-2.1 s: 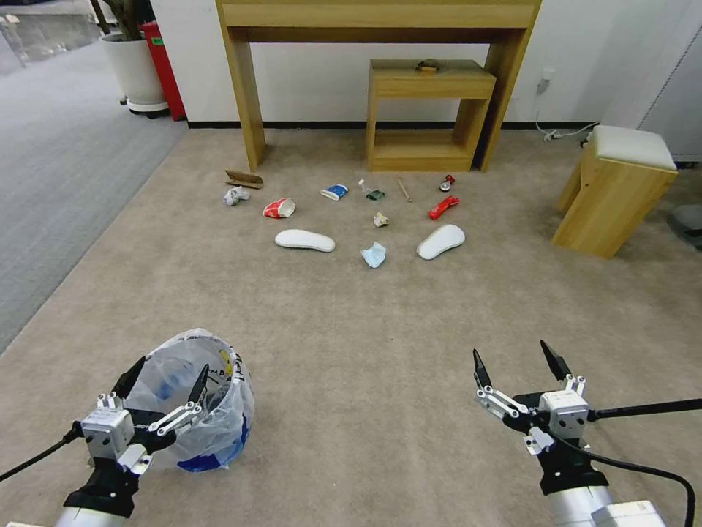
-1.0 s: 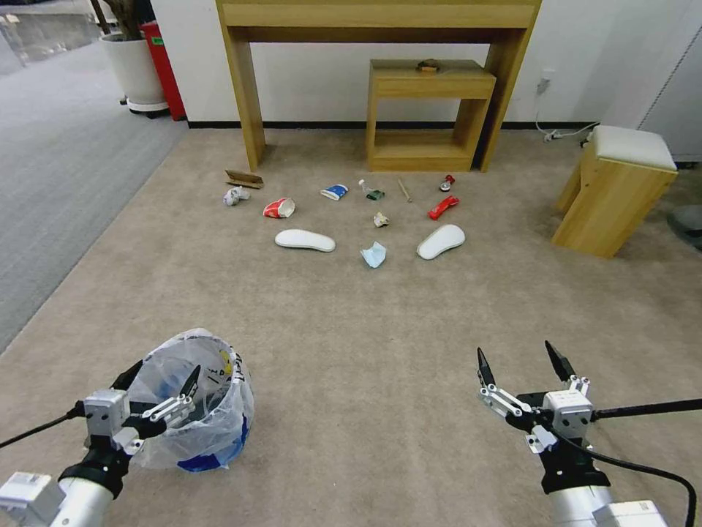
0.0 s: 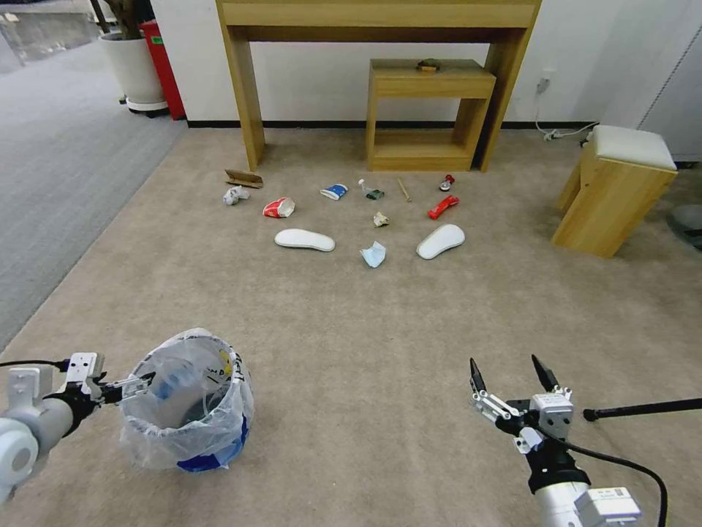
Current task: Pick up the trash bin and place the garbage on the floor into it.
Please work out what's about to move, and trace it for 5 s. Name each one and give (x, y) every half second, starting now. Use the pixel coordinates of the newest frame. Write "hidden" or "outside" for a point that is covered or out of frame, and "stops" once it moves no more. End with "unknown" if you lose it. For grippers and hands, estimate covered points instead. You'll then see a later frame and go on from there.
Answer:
trash bin with plastic liner: (188, 402) (188, 402) (188, 403) (189, 404) (201, 409) (221, 417) (233, 425) (244, 433) (251, 439) (246, 439) (241, 438)
light blue face mask: (374, 255) (374, 255) (374, 255) (374, 255) (374, 255) (374, 255) (378, 257) (383, 260) (389, 266) (395, 283) (401, 300)
white slipper: (305, 240) (305, 240) (305, 240) (305, 240) (305, 240) (305, 240) (308, 243) (312, 246) (315, 251) (318, 265) (320, 280)
white slipper: (441, 242) (441, 242) (441, 242) (441, 242) (441, 242) (441, 242) (445, 244) (451, 246) (457, 251) (467, 266) (476, 281)
robot's left gripper: (122, 379) (129, 383) (136, 384) (144, 387) (148, 375) (156, 381) (173, 431) (180, 426) (187, 422) (186, 417) (177, 420)
robot's right gripper: (507, 370) (503, 381) (505, 384) (507, 382) (514, 377) (528, 363) (530, 354) stops

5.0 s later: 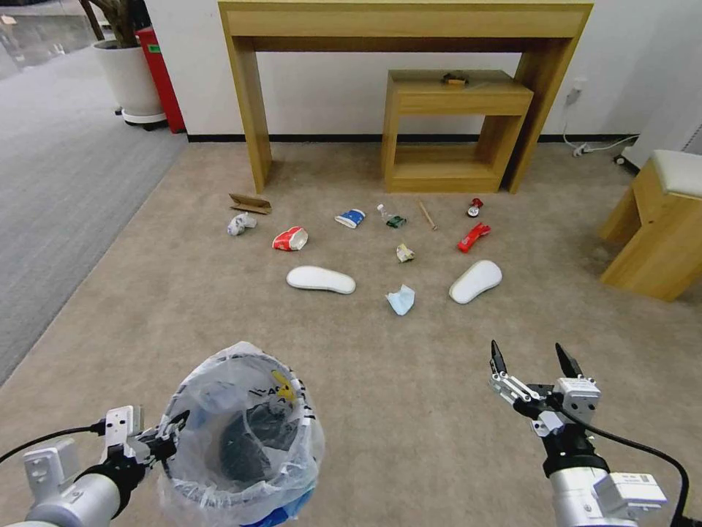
trash bin with plastic liner: (241, 438) (204, 457) (175, 470) (159, 479) (150, 480) (150, 481) (151, 481) (153, 478) (155, 476) (159, 474) (169, 470)
light blue face mask: (401, 300) (404, 326) (407, 352) (410, 381) (410, 381) (410, 381) (410, 381) (410, 378) (410, 369) (400, 348) (315, 305)
white slipper: (320, 280) (317, 303) (315, 326) (313, 349) stops
white slipper: (476, 281) (483, 304) (491, 327) (500, 351) stops
robot's left gripper: (177, 420) (140, 443) (108, 467) (91, 479) (85, 477) (81, 484) (83, 481) (87, 476) (88, 474) (89, 475) (103, 470)
robot's right gripper: (529, 355) (530, 354) (528, 357) (527, 363) (511, 367) (448, 369) (409, 377) (409, 383) (408, 380) (409, 357) (313, 278)

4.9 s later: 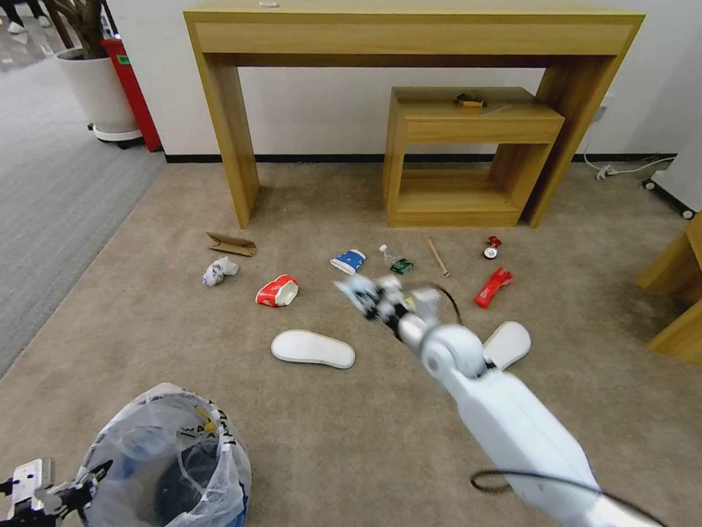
trash bin with plastic liner: (167, 471) (178, 464) (183, 456) (172, 457) (167, 459) (165, 461) (163, 463) (165, 463) (168, 462) stops
light blue face mask: (358, 292) (146, 358) (116, 445) (170, 470) (190, 481) (189, 483) (188, 485) (192, 486) stops
white slipper: (313, 349) (313, 349) (313, 349) hidden hidden hidden (330, 366) (346, 379) (372, 401) (391, 417) (389, 415)
white slipper: (500, 351) (500, 351) (500, 351) (500, 351) (505, 355) (514, 361) (522, 367) (549, 383) (586, 406) (612, 421) (610, 419)
robot's left gripper: (100, 471) (112, 461) (120, 450) (115, 450) (82, 466) (92, 465) (94, 464) (98, 462) stops
robot's right gripper: (349, 288) (153, 375) (140, 439) (183, 368) (366, 325) (432, 341) (439, 337) (438, 337) (425, 351) (422, 373) (393, 408)

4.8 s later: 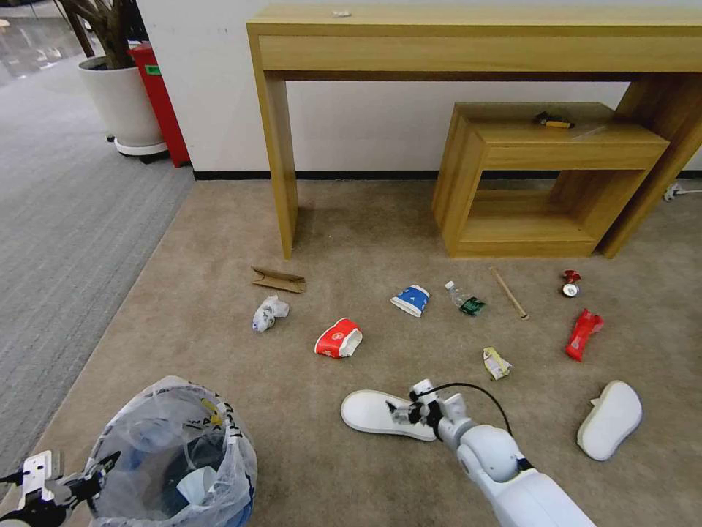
trash bin with plastic liner: (172, 463) (169, 465) (172, 463) (175, 461) (178, 459) (187, 457) (195, 453) stops
light blue face mask: (196, 485) (193, 487) (196, 486) (200, 484) (203, 482) (211, 478) (219, 469) (227, 461) hidden hidden hidden
white slipper: (389, 415) (389, 415) (389, 412) (390, 405) (392, 399) (322, 380) (222, 371) (123, 361) (169, 399) (215, 436) (219, 439)
robot's left gripper: (107, 463) (102, 465) (106, 464) (113, 459) (114, 456) (132, 453) (144, 438) (143, 432) (142, 424) (130, 439) (134, 442)
robot's right gripper: (405, 396) (388, 425) (392, 415) (395, 407) (394, 394) (369, 318) (186, 310) (155, 375) (182, 361) (308, 318) (410, 354)

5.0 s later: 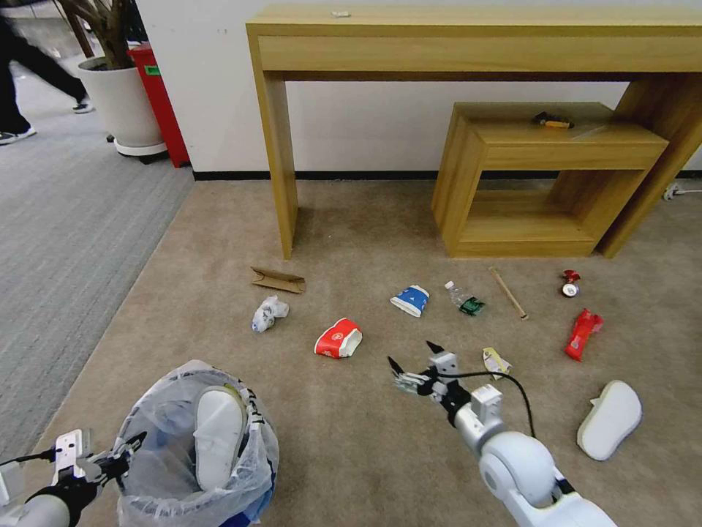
trash bin with plastic liner: (199, 450) (167, 471) (153, 485) (146, 492) (148, 492) (153, 489) (156, 487) (159, 485) (167, 483) (169, 479) (177, 476)
white slipper: (219, 439) (192, 463) (180, 479) (175, 487) (177, 488) (183, 485) (186, 483) (189, 482) (195, 481) (196, 476) (202, 472)
white slipper: (610, 419) (584, 420) (523, 422) (476, 422) (467, 422) (467, 422) (467, 422) (467, 419) (465, 415) (468, 412) (475, 377)
robot's left gripper: (134, 442) (98, 472) (84, 492) (78, 502) (81, 500) (85, 495) (89, 493) (91, 492) (98, 490) (98, 486) (107, 481)
robot's right gripper: (410, 354) (442, 356) (461, 365) (489, 402) (501, 437) (482, 435) (478, 438) (470, 429) (465, 420) (465, 416) (473, 397)

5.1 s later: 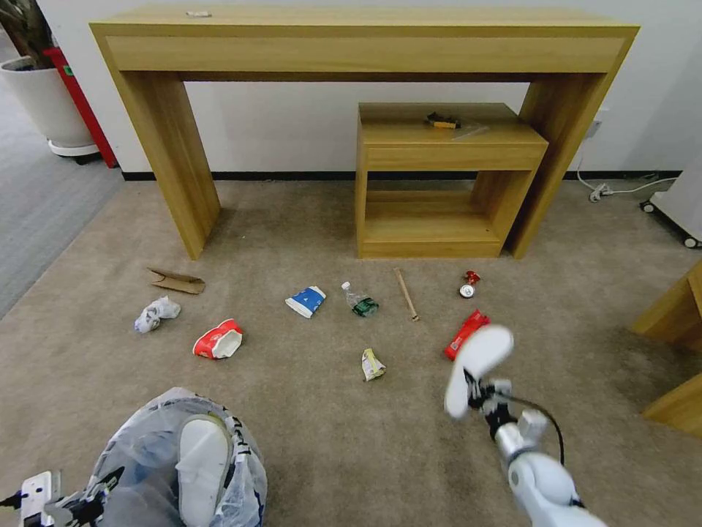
trash bin with plastic liner: (179, 475) (189, 468) (194, 457) (200, 447) (194, 447) (181, 453) (160, 464) (134, 482) (127, 491) (125, 496) (125, 498)
white slipper: (204, 471) (212, 462) (217, 449) (222, 437) (217, 434) (205, 440) (186, 449) (162, 469) (157, 478) (155, 484) (156, 486)
white slipper: (477, 369) (386, 261) (292, 313) (199, 366) (163, 401) (166, 425) (159, 450) (134, 469) (128, 480) (126, 486) (126, 489)
robot's left gripper: (110, 480) (124, 464) (137, 440) (139, 430) (136, 426) (123, 440) (108, 457) (69, 486) (60, 499) (58, 508) (51, 518)
robot's right gripper: (471, 379) (370, 275) (185, 325) (172, 370) (205, 356) (273, 324) (362, 326) (442, 363) (433, 365) (425, 370) (385, 391)

